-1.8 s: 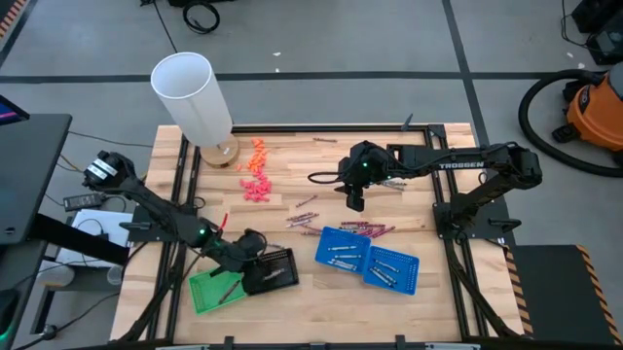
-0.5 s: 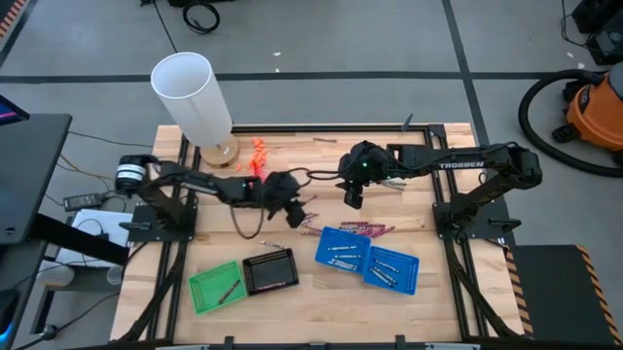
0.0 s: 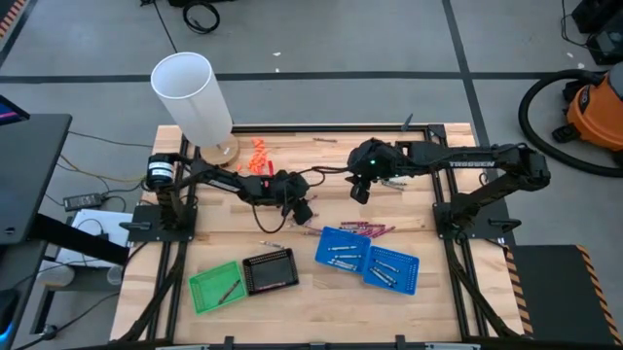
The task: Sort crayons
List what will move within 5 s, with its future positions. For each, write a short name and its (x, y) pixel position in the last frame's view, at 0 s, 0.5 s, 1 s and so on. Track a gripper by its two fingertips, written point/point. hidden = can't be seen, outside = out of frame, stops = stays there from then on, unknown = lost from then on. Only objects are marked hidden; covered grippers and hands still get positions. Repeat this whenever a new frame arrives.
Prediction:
pink crayon: (306, 201) (306, 201) (305, 207) hidden hidden hidden hidden (276, 270) hidden hidden hidden
robot's left gripper: (303, 193)/(308, 200) (304, 199)/(306, 203) (306, 206)/(307, 206) (306, 227)/(307, 228) (297, 252)/(297, 253) (289, 268)/(289, 269) (284, 273)/(284, 273) (273, 268)/(274, 269) (274, 259)/(274, 260) (275, 258)/(277, 264) (284, 266)/(287, 275)
robot's right gripper: (346, 179)/(349, 171) (351, 170)/(354, 162) (350, 170)/(354, 162) (348, 170)/(351, 162) (343, 167)/(347, 158) (341, 170)/(343, 162) (339, 177)/(341, 168) (338, 180)/(340, 171) (338, 178)/(340, 169) (337, 177)/(339, 168) (334, 172)/(336, 163)

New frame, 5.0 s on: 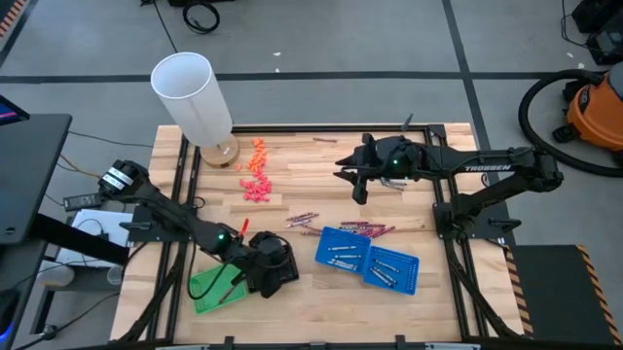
robot's left gripper: (284, 266)/(287, 275) (280, 255)/(283, 266) (277, 252)/(281, 263) (272, 237)/(278, 246) (263, 219)/(268, 226) (273, 216)/(277, 222) (292, 221)/(295, 228) (303, 211)/(306, 217) (304, 211)/(306, 218) (300, 208)/(303, 215) (298, 210)/(301, 216)
robot's right gripper: (334, 172)/(336, 163) (327, 168)/(330, 159) (328, 190)/(329, 182) (324, 184)/(325, 177) (323, 175)/(326, 167) (325, 178)/(327, 171) (337, 186)/(338, 178) (345, 185)/(346, 177) (338, 192)/(340, 184) (334, 194)/(336, 186) (331, 193)/(333, 185)

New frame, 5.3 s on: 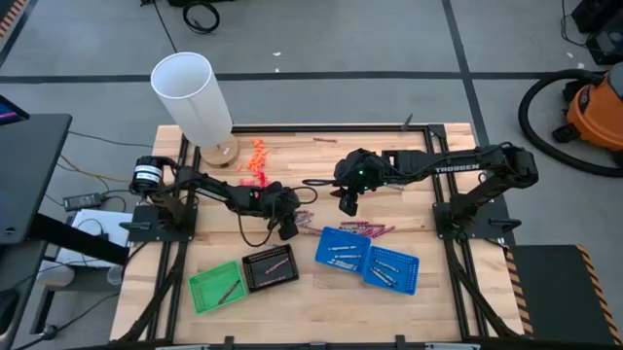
pink crayon: (276, 265) (276, 265) (276, 265) (276, 265) (276, 265) (276, 265) (277, 275) stops
pink crayon: (296, 215) (295, 209) (297, 211) hidden hidden (278, 264) (275, 279) (274, 280) (274, 280) (277, 282) (280, 284)
robot's left gripper: (295, 209)/(297, 215) (292, 212)/(292, 213) (295, 212)/(295, 212) (295, 221)/(295, 221) (291, 238)/(291, 239) (273, 266)/(274, 267) (274, 263)/(278, 269) (276, 241)/(280, 246) (264, 227)/(268, 234) (271, 241)/(273, 248) (273, 250)/(275, 258)

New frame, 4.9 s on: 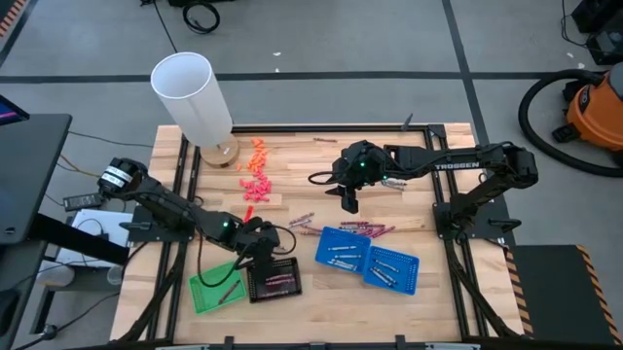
robot's left gripper: (273, 250)/(275, 258) (274, 245)/(275, 253) (275, 238)/(275, 246) (276, 240)/(276, 248) (275, 244)/(275, 246) (275, 245)/(275, 245) (279, 243)/(279, 243) (282, 244)/(283, 245) (285, 243)/(285, 244) (284, 254)/(285, 255) (272, 272)/(272, 273)

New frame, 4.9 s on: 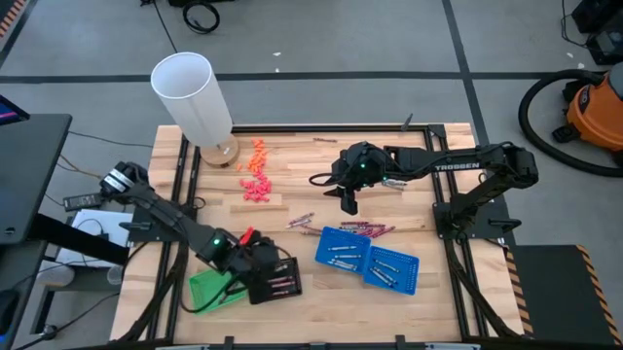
robot's left gripper: (274, 270)/(274, 270) (291, 255)/(291, 256) (326, 245)/(326, 246) (345, 240)/(345, 240) (343, 236)/(342, 242) (314, 220)/(313, 227) (308, 210)/(308, 216) (315, 208)/(316, 214) (313, 209)/(314, 215) (311, 212)/(311, 212) (310, 220)/(310, 220)
robot's right gripper: (324, 194)/(325, 185) (328, 187)/(330, 178) (359, 183)/(363, 176) (373, 185)/(377, 179) (374, 181)/(378, 174) (363, 173)/(367, 166) (359, 174)/(363, 167) stops

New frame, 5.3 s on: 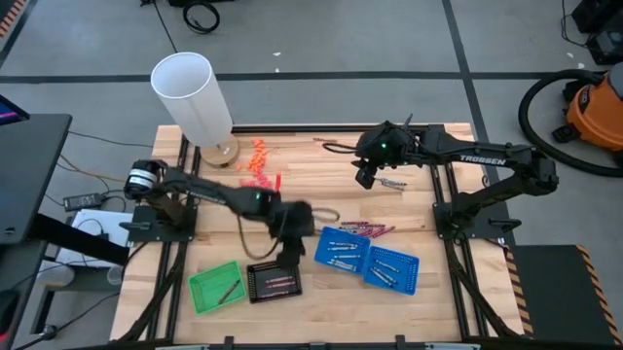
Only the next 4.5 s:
gray crayon: (374, 178) (374, 178) (374, 178) (374, 178) (374, 178) (371, 192) (368, 207) (383, 251) (387, 263) (387, 264)
robot's left gripper: (304, 252)/(304, 252) (297, 274)/(297, 274) (285, 278)/(286, 284) (288, 277)/(290, 286) (280, 276)/(282, 283) (272, 253)/(275, 261) (262, 243)/(264, 252) (272, 241)/(273, 250) (282, 243)/(281, 253) (287, 231)/(288, 240)
robot's right gripper: (352, 162)/(356, 155) (351, 158)/(354, 151) (359, 179)/(361, 172) (367, 181)/(369, 174) (367, 177)/(367, 174) (362, 174)/(362, 173) (358, 199)/(358, 198) (383, 249)/(384, 248) (385, 266)/(387, 262) (376, 248)/(379, 242)

